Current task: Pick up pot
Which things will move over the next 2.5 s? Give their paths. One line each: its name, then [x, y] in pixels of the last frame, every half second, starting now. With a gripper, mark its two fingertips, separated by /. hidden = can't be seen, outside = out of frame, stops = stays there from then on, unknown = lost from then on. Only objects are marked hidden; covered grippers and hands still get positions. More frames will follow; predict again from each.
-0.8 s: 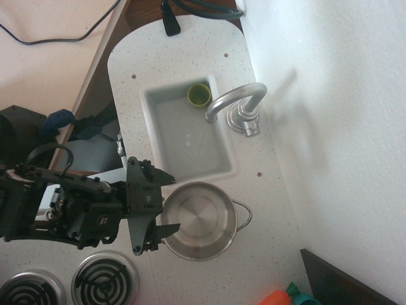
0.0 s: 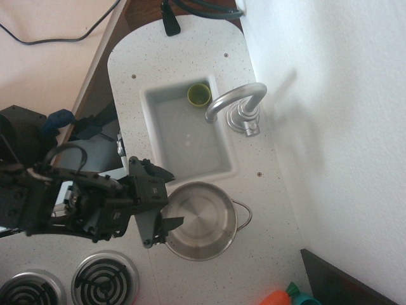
black robot gripper: [175, 179]/[184, 217] [183, 179]/[195, 215] [181, 178]/[194, 211] [176, 178]/[189, 209] [174, 180]/[186, 208] [174, 182]/[185, 207]

